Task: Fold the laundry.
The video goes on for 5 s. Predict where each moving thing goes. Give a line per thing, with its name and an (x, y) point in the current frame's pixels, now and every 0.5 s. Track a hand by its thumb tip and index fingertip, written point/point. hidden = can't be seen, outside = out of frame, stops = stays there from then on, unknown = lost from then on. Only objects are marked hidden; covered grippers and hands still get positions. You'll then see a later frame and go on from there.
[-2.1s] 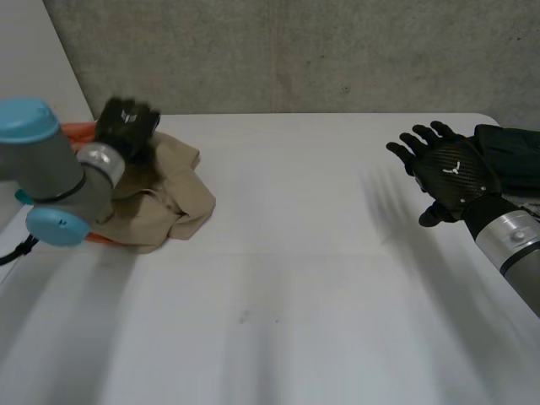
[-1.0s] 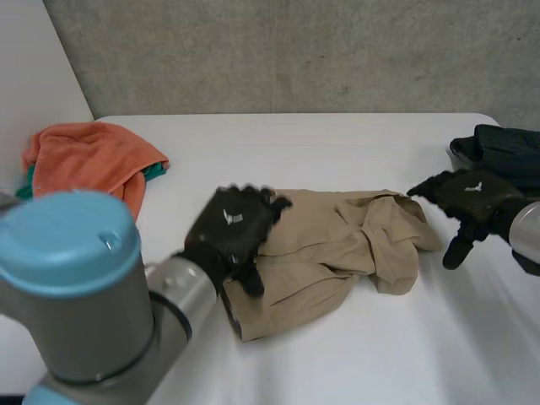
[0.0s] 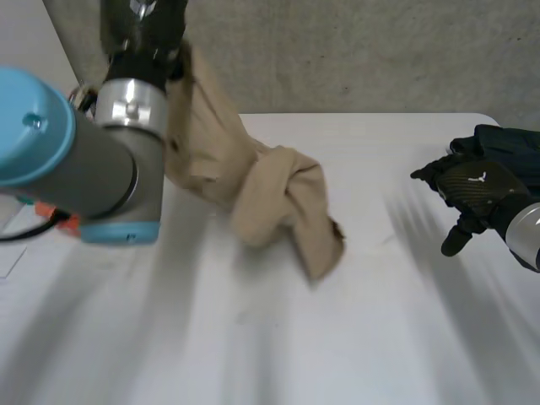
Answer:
khaki shorts: (249, 173) (300, 266) (300, 263) (288, 180) (283, 129) (299, 196) (288, 222) (286, 221) (283, 219) (287, 214) (295, 266)
left robot hand: (179, 74)/(184, 49) (388, 229)/(447, 142) (222, 319)/(245, 243) (185, 171)/(203, 124) (167, 58)/(180, 35) (210, 89)/(217, 52) (209, 142)/(218, 53) (197, 220)/(208, 156) (184, 298)/(199, 260) (177, 260)/(194, 226) (198, 308)/(219, 272)
right robot hand: (446, 251)/(413, 175) (469, 222)/(450, 144) (435, 288)/(384, 229) (456, 182)/(424, 137) (464, 101)/(448, 69) (423, 134)/(403, 99) (389, 204)/(358, 139) (392, 240)/(362, 191) (395, 276)/(366, 243) (422, 258)/(389, 223) (451, 283)/(408, 249)

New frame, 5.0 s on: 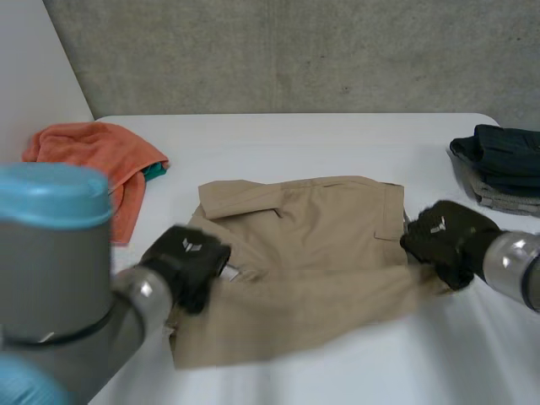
khaki shorts: (295, 266) (291, 42) (306, 166) (309, 253) (304, 277) (306, 273) (309, 266) (312, 260) (313, 248) (315, 235) (316, 224)
left robot hand: (198, 308)/(219, 272) outside (196, 206)/(215, 173) (200, 275)/(226, 232) (215, 250)/(236, 213) (222, 269)/(240, 234) (218, 320)/(237, 274) (213, 370)/(234, 313) (222, 317)/(242, 259) (234, 239)/(251, 183) (241, 181)/(258, 122)
right robot hand: (451, 283)/(408, 249) outside (424, 194)/(397, 158) (440, 301)/(398, 264) (442, 323)/(398, 285) (437, 315)/(396, 277) (435, 303)/(398, 264) (432, 291)/(399, 252) (420, 256)/(391, 211) (404, 216)/(381, 164) (396, 199)/(377, 145)

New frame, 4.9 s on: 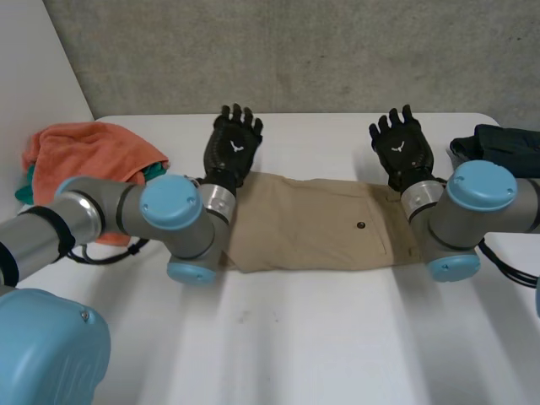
khaki shorts: (316, 224) (316, 224) (350, 234) (342, 226) (350, 232) (350, 236) (331, 236) (300, 243) stops
left robot hand: (243, 175)/(259, 121) (235, 205)/(255, 124) (229, 191)/(246, 100) (213, 183)/(224, 88) (232, 192)/(245, 97) (242, 198)/(257, 104) (238, 198)/(252, 105) (225, 159)/(235, 59) (282, 242)/(295, 165) (272, 226)/(290, 146) (283, 218)/(312, 132)
right robot hand: (391, 184)/(373, 127) (414, 261)/(395, 220) (488, 224)/(466, 192) (232, 257)/(214, 240) (387, 260)/(361, 223) (465, 250)/(438, 208) (419, 205)/(386, 170) (284, 261)/(219, 192) (364, 230)/(331, 160) (366, 234)/(328, 167) (359, 255)/(316, 187)

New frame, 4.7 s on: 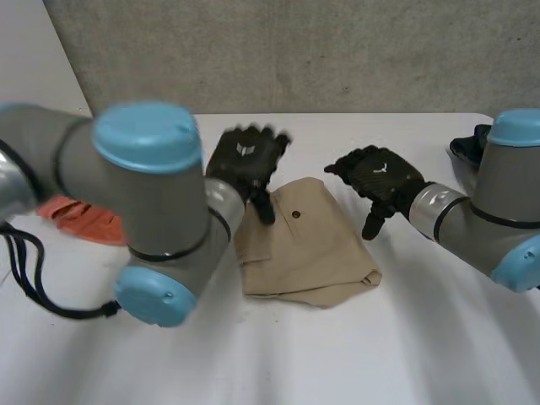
khaki shorts: (302, 247) (299, 247) (294, 244) (311, 189) (417, 126) (516, 139) stops
orange towel: (93, 179) (93, 179) (93, 179) (93, 179) (93, 179) (93, 179) (93, 179) (93, 179) (120, 170) (208, 191) (278, 243)
left robot hand: (268, 220)/(288, 138) (293, 217)/(329, 129) (313, 214)/(362, 121) (307, 206)/(357, 113) (302, 201)/(353, 108) (307, 195)/(357, 97) (220, 169)/(251, 78) (87, 172)/(90, 124) (135, 147)/(142, 121) (249, 160)/(270, 115) (252, 256)/(283, 196)
right robot hand: (367, 235)/(327, 170) (353, 267)/(309, 199) (339, 286)/(294, 221) (355, 206)/(328, 163) (393, 118)/(382, 80) outside outside (381, 239)/(335, 165) (401, 247)/(360, 172) (421, 235)/(390, 156) (425, 271)/(394, 189)

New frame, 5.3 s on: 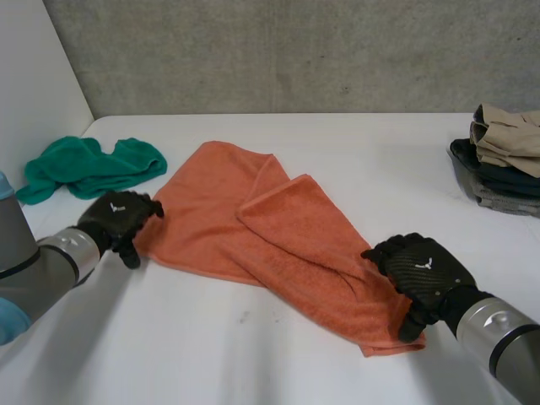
orange towel: (278, 243) (278, 243) (277, 240) (275, 236) (281, 194) (276, 234) (261, 233) (255, 230) (253, 227) (266, 196) (283, 159)
left robot hand: (134, 264)/(161, 213) (150, 260)/(173, 217) (147, 260)/(159, 225) (147, 229)/(160, 199) (107, 135)/(114, 112) (147, 168)/(151, 151) (135, 154)/(138, 137) (126, 154)/(128, 137) (121, 159)/(124, 141) (119, 129)/(125, 108) (116, 91)/(128, 66)
right robot hand: (406, 337)/(364, 255) (405, 305)/(377, 263) (411, 283)/(387, 243) (412, 282)/(388, 241) (452, 175)/(433, 130) (437, 226)/(409, 166) (437, 285)/(408, 224) (437, 284)/(410, 238) (438, 251)/(413, 216) (450, 170)/(430, 138) (464, 78)/(451, 46)

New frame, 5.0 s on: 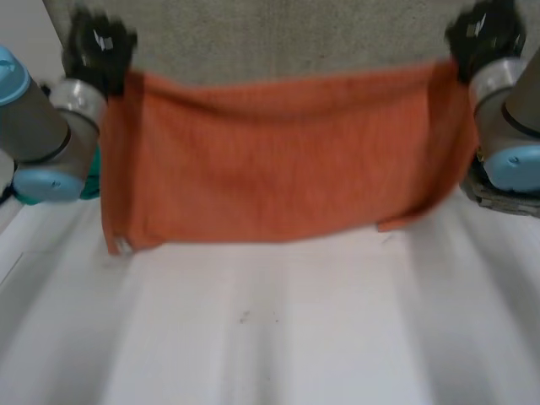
orange towel: (283, 159) (285, 99) (288, 195) (304, 185) (314, 42) (288, 187) (304, 246) (297, 224) (297, 224) (287, 228) (276, 232)
left robot hand: (116, 91)/(128, 66) outside (143, 227)/(159, 197) (132, 234)/(152, 202) outside (147, 215)/(160, 181) (128, 255)/(152, 219) (157, 183)/(169, 121) (193, 218)/(200, 138) (188, 210)/(194, 127) (182, 202)/(188, 116)
right robot hand: (464, 78)/(451, 46) outside (450, 215)/(422, 183) (481, 214)/(454, 184) outside (442, 200)/(417, 167) (502, 247)/(463, 216) (434, 170)/(419, 126) (471, 242)/(445, 190) (392, 253)/(354, 201) (314, 264)/(263, 211)

